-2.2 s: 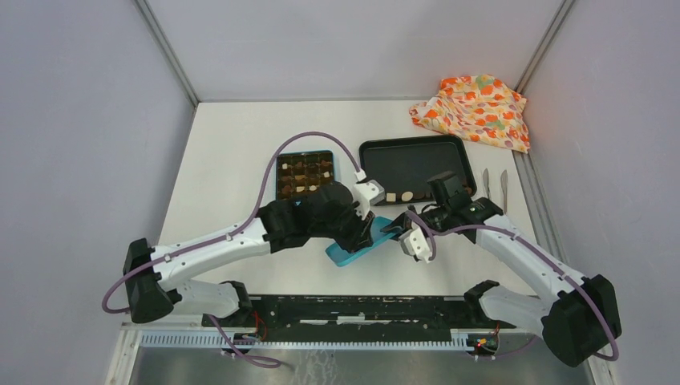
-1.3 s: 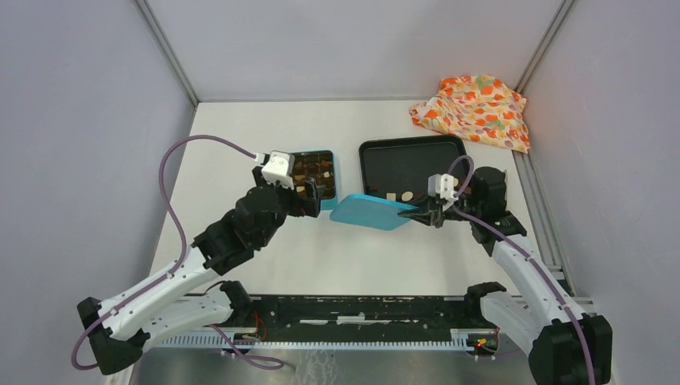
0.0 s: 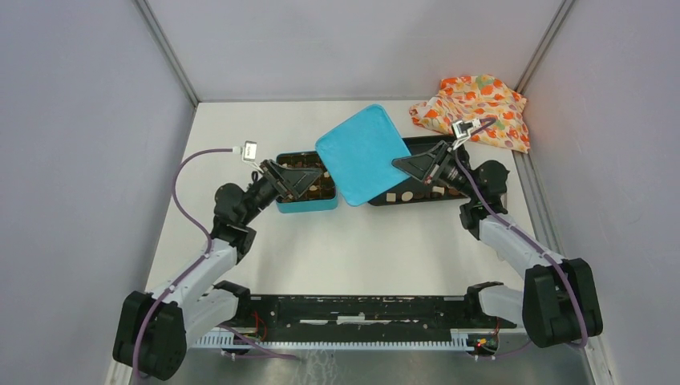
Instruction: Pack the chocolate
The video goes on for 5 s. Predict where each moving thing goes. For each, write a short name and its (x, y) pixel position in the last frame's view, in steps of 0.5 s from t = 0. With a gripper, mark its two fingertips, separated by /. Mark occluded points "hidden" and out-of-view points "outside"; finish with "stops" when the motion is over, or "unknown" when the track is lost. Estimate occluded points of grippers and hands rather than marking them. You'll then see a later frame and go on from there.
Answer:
blue square lid: (363, 155) (356, 160) (359, 163) (365, 171) (371, 174) (385, 174) stops
blue box of chocolates: (306, 181) (306, 181) (306, 181) (306, 181) (306, 181) (306, 181) (306, 181) (306, 181) (307, 182) (312, 194) (321, 215)
robot's left gripper: (314, 169)/(322, 170) (336, 176)/(338, 176) (337, 171)/(337, 171) (342, 178)/(342, 179) (334, 174)/(342, 177) (281, 162)/(302, 159) (262, 150)/(279, 144) (274, 154)/(289, 150) (280, 155)/(289, 152) (283, 171)/(291, 168) (298, 195)/(307, 193)
robot's right gripper: (393, 160)/(393, 160) (386, 165)/(386, 165) (386, 170)/(388, 162) (386, 176)/(387, 170) (389, 176)/(389, 175) (405, 174)/(405, 174) stops

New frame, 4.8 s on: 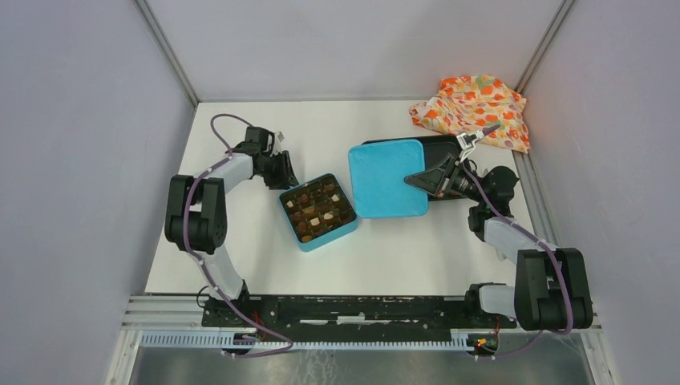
blue square lid: (388, 178) (386, 181) (381, 185) (379, 178) (381, 163) (382, 167) (382, 169) (384, 165) (385, 161) stops
blue box of chocolates: (319, 212) (324, 222) (324, 222) (324, 222) (324, 222) (324, 222) (325, 222) (323, 216) (320, 210) (319, 207) (330, 221)
robot's left gripper: (291, 188)/(299, 186) (276, 171)/(290, 168) (276, 222)/(278, 221) (273, 211)/(282, 207) (279, 224)/(292, 215) (287, 226)/(295, 221) (291, 226)/(295, 224) (293, 214)/(293, 214) (286, 199)/(286, 199) (285, 197)/(285, 197) (296, 211)/(296, 211)
robot's right gripper: (405, 178)/(405, 177) (403, 179)/(403, 179) (398, 183)/(398, 183) (397, 175)/(397, 174) (396, 160)/(397, 159) (397, 164)/(397, 163) (397, 165)/(397, 164) (398, 165)/(399, 164) (402, 158)/(402, 157) stops

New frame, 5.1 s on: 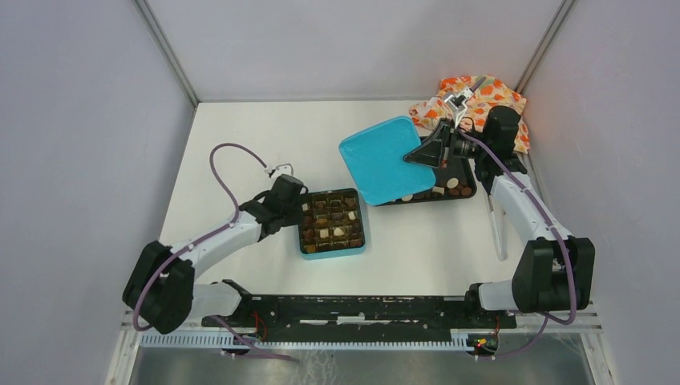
blue square lid: (387, 161) (380, 185) (366, 197) (349, 211) stops
blue box of chocolates: (331, 223) (344, 218) stops
robot's left gripper: (299, 214)/(299, 214) (308, 214)/(322, 209) (291, 207)/(314, 199) (295, 214)/(319, 204) (300, 218)/(321, 209) (303, 222)/(322, 214) (303, 224)/(322, 216) (309, 225)/(326, 218) (311, 223)/(326, 217) stops
robot's right gripper: (404, 157)/(404, 156) (396, 179)/(396, 179) (382, 190)/(382, 191) (363, 201)/(363, 202) (357, 203)/(358, 204) (355, 202)/(356, 203) (354, 201)/(355, 202) (357, 199)/(358, 201) (364, 192)/(366, 194) (379, 181)/(384, 179) (359, 231)/(358, 228)

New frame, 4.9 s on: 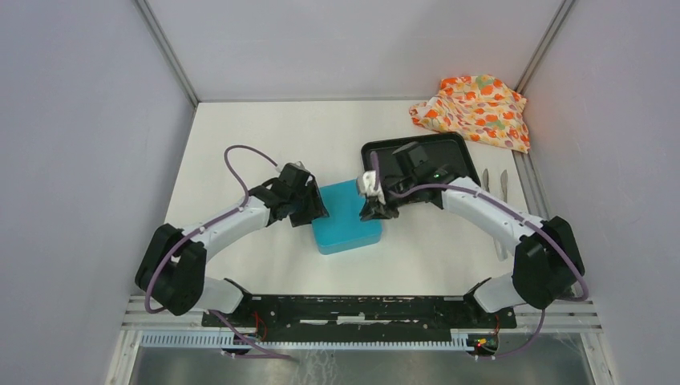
blue square lid: (346, 215) (346, 215) (348, 214) (350, 213) (350, 213) (349, 213) (348, 213) (347, 214) (345, 222) (345, 230) (345, 230)
blue box of chocolates: (346, 218) (346, 218) (348, 217) (350, 216) (350, 216) (349, 216) (348, 216) (347, 217) (345, 225) (345, 233) (345, 233)
robot's left gripper: (312, 220)/(328, 214) (313, 221)/(328, 215) (315, 220)/(331, 214) (317, 219)/(333, 214) (317, 219)/(333, 214) (315, 215)/(337, 209) (289, 171)/(302, 165) (316, 179)/(324, 175) (311, 209)/(319, 205) (279, 182)/(293, 178) (291, 188)/(299, 187)
robot's right gripper: (361, 219)/(360, 215) (363, 246)/(362, 245) (375, 244)/(374, 242) (379, 231)/(376, 225) (383, 231)/(380, 225) (381, 251)/(378, 246) (385, 251)/(385, 251) (384, 233)/(384, 233) (384, 222)/(384, 222) (394, 235)/(392, 230) (388, 263)/(388, 262)

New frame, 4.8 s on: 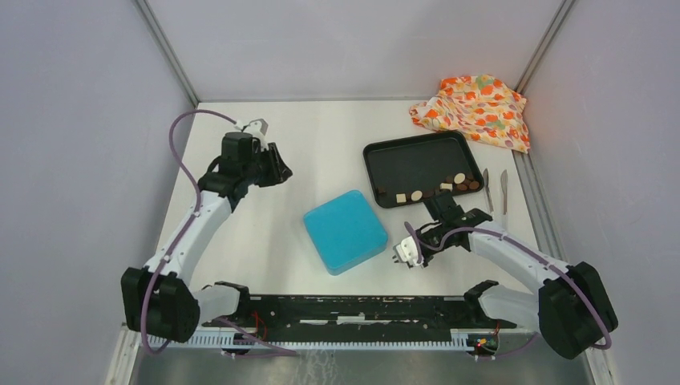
blue square lid: (345, 230) (344, 230) (349, 228) (352, 228) (353, 229) (353, 229) (353, 229) (354, 229) (358, 230) stops
blue box of chocolates: (345, 233) (344, 233) (349, 231) (352, 232) (353, 232) (353, 232) (353, 232) (354, 232) (358, 233) stops
robot's left gripper: (284, 174)/(292, 173) (298, 207)/(305, 206) (306, 231)/(313, 230) (301, 219)/(312, 218) (309, 226)/(321, 224) (320, 230)/(326, 228) (310, 221)/(322, 218) (306, 243)/(309, 243) (328, 249)/(331, 249) (269, 161)/(298, 165) (270, 136)/(298, 144)
robot's right gripper: (394, 260)/(393, 258) (383, 250)/(382, 248) (382, 229)/(382, 225) (389, 206)/(390, 196) (333, 184)/(333, 184) (337, 207)/(337, 207) (388, 220)/(387, 219) (389, 233)/(389, 233) (397, 213)/(398, 212) (431, 153)/(456, 123) (449, 118)/(489, 91)

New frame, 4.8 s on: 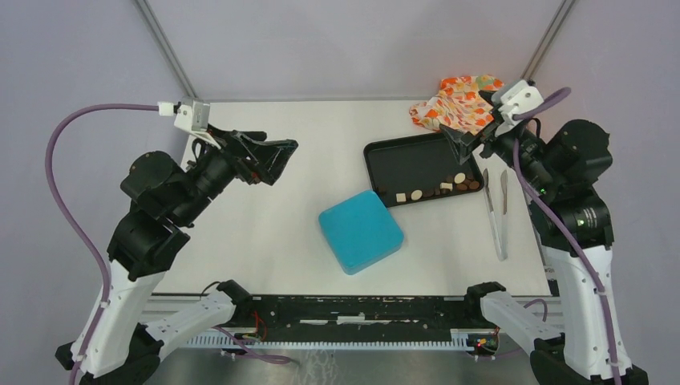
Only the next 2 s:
robot's left gripper: (269, 132)/(298, 140) (263, 137)/(290, 146) (262, 138)/(290, 147) (264, 141)/(292, 150) (264, 143)/(292, 153)

